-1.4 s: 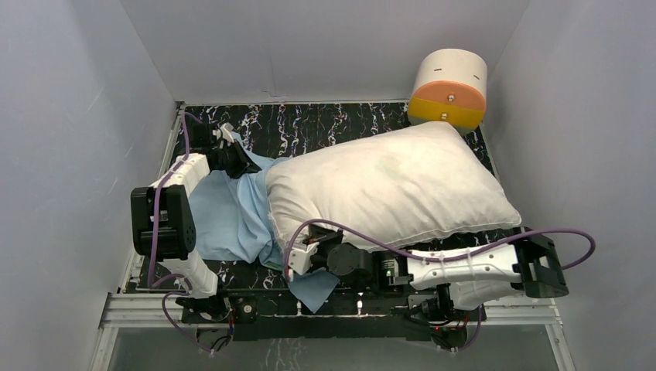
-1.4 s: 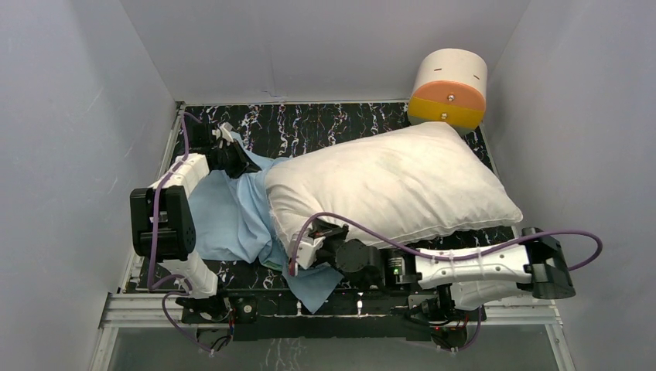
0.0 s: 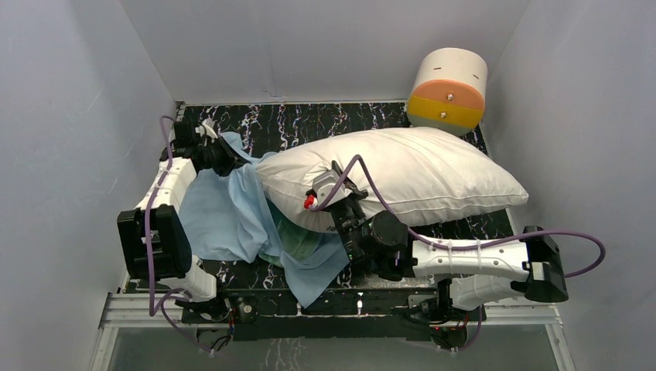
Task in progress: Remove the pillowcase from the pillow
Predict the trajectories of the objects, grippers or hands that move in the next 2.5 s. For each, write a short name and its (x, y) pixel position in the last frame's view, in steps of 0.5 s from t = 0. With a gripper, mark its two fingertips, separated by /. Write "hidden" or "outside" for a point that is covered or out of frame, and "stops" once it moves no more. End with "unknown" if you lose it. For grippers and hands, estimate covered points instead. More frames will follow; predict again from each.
white pillow: (388, 178) (367, 168) (377, 148) (382, 157) (385, 161) (386, 162)
robot's left gripper: (247, 166)/(248, 165) (204, 169)/(205, 168) (194, 179)/(211, 159) (221, 160)/(246, 148) (265, 202)/(289, 197) (288, 239)/(310, 236)
robot's right gripper: (334, 158)/(334, 158) (331, 143)/(331, 143) (373, 127)/(373, 127) (367, 141)/(367, 141) (366, 144)/(366, 144) (371, 144)/(371, 144)

